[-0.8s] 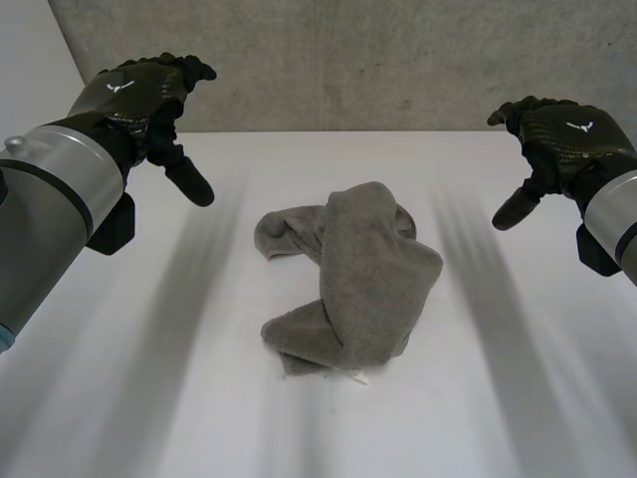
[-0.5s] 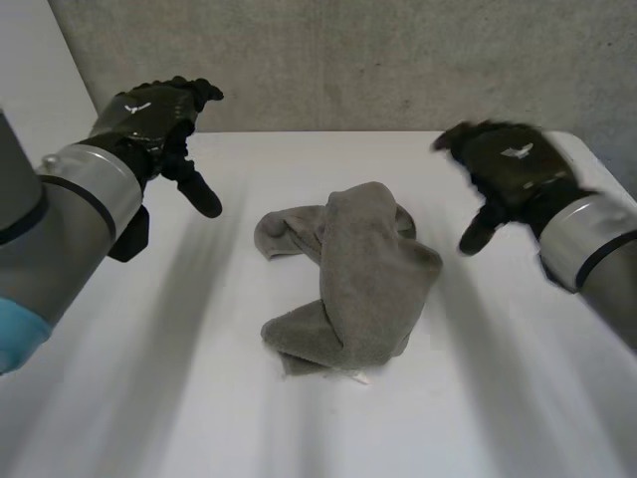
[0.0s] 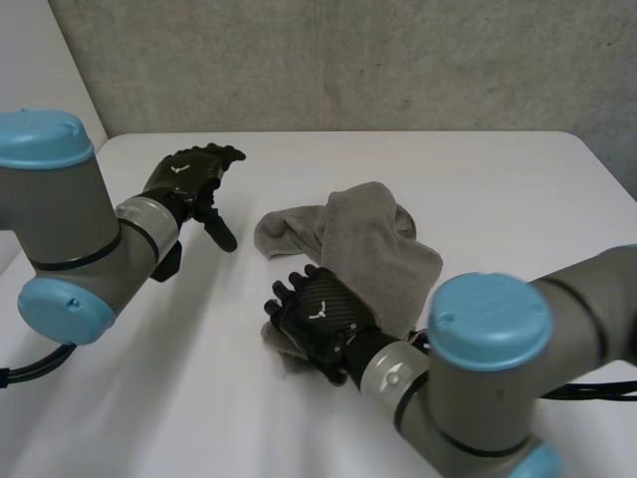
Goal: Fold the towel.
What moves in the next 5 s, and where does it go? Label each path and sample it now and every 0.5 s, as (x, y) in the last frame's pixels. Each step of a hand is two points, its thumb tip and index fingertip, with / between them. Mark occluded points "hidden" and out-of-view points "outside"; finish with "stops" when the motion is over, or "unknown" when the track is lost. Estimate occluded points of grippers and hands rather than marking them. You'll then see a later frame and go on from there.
gray towel: (352, 279) (345, 258) (398, 282) (408, 288) (408, 289) (391, 288) (371, 288) (358, 293) (353, 292) (373, 261) (361, 214)
left robot hand: (231, 247)/(243, 156) (236, 249)/(248, 157) (243, 272)/(259, 184) (256, 294)/(276, 235) (273, 300)/(294, 259) (230, 278)/(249, 244) (172, 249)/(188, 222) (136, 274)/(148, 250) (129, 273)/(141, 250) (84, 204)/(101, 171) (98, 119)/(112, 91)
right robot hand: (337, 380)/(269, 308) (338, 289)/(294, 221) (537, 315)/(476, 235) (529, 332)/(466, 255) (520, 380)/(467, 296) (528, 381)/(482, 298) (537, 368)/(497, 289) (532, 357)/(504, 285) (542, 334)/(529, 304) (604, 179)/(588, 153) (579, 93)/(560, 73)

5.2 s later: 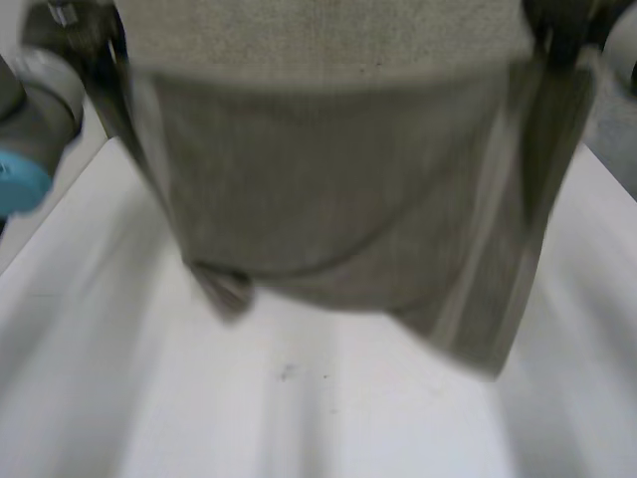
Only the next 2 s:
gray towel: (352, 195) (317, 170) (325, 242) stops
left robot hand: (110, 85)/(122, 61) (133, 186)/(142, 170) (125, 265)/(134, 248) (123, 267)/(132, 250) (121, 269)/(130, 252)
right robot hand: (558, 69)/(539, 52) (503, 193)/(487, 175) (488, 331)/(466, 304) (500, 329)/(476, 302) (512, 328)/(486, 301)

